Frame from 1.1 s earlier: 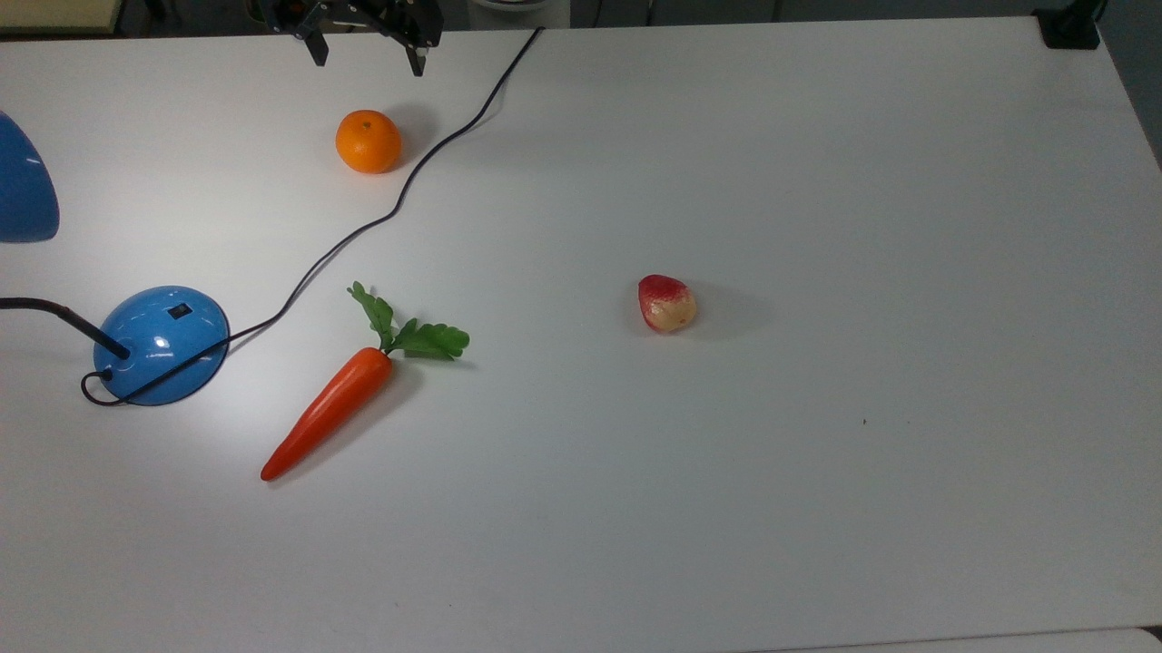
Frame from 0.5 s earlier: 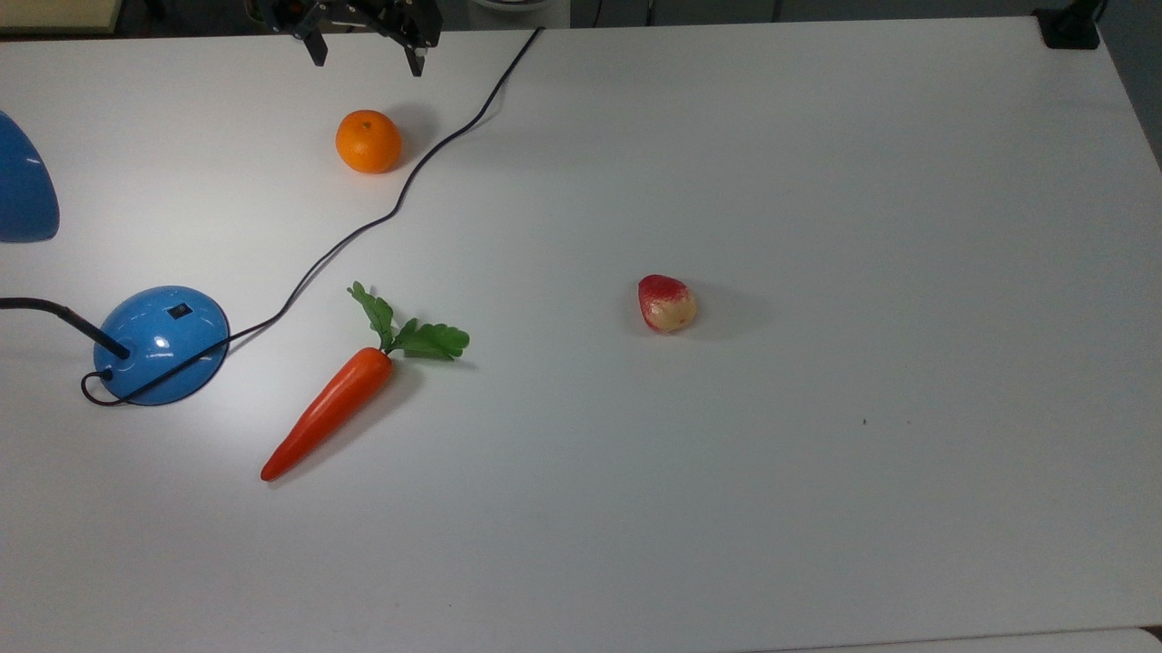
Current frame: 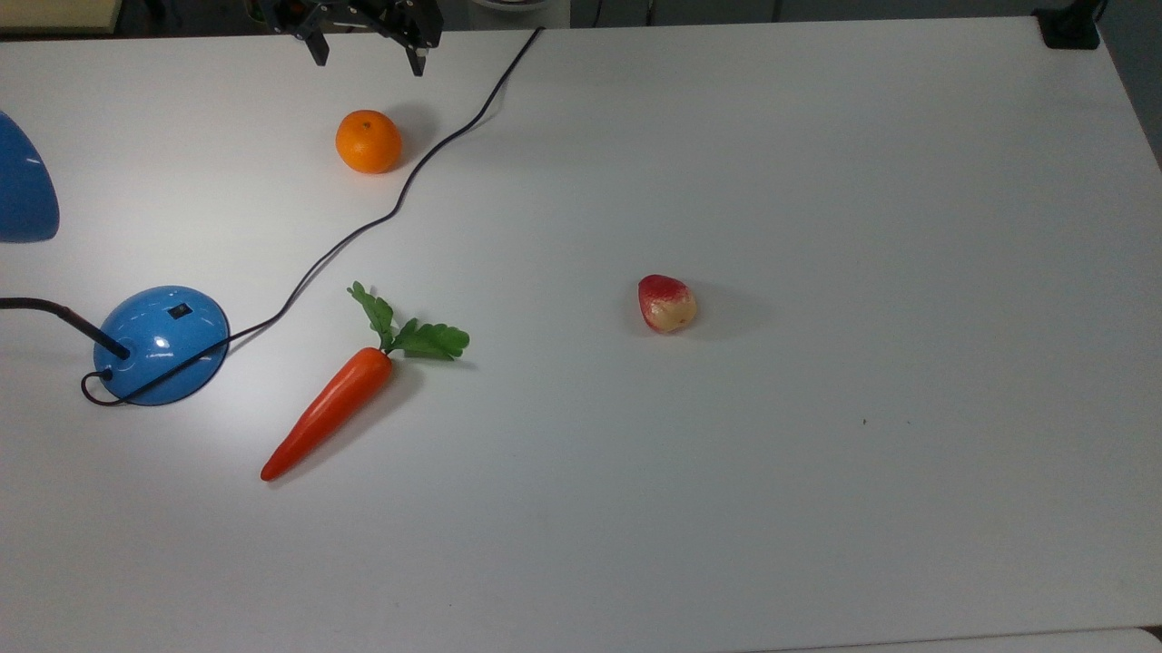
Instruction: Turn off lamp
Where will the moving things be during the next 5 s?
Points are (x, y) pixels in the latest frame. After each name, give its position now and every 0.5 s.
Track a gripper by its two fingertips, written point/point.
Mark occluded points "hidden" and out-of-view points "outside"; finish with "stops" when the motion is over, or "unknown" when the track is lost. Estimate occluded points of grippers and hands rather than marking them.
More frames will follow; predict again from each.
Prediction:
black robot gripper: (321, 65)/(418, 74) (325, 64)/(414, 73) (340, 67)/(398, 74) (364, 70)/(371, 72) (352, 76)/(359, 78) (326, 85)/(334, 87) (282, 118)/(290, 119) (235, 166)/(242, 168) (204, 199)/(211, 201) (178, 230)/(185, 231) (159, 264)/(167, 265)

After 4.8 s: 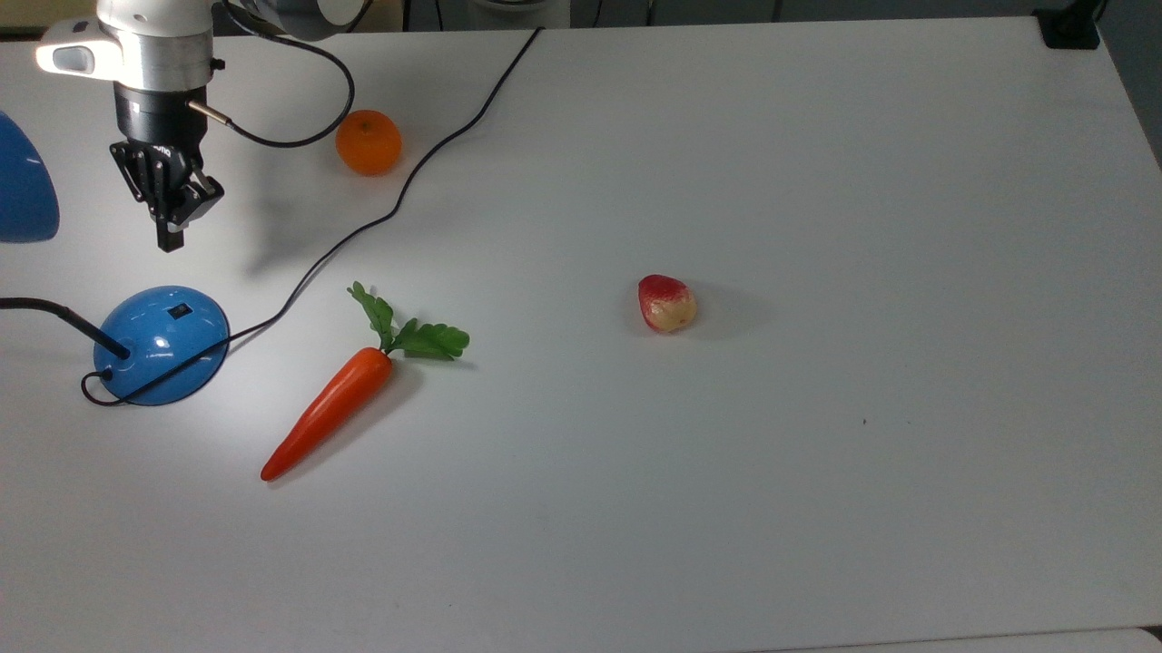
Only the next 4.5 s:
black robot gripper: (165, 249)/(172, 249) (157, 276)/(165, 278) (162, 291)/(169, 293) (167, 301)/(174, 303) (172, 307)/(180, 308) (175, 309)/(182, 311) (187, 305)/(194, 306) (252, 264)/(260, 264) (367, 164)/(375, 166) (374, 116)/(412, 118)

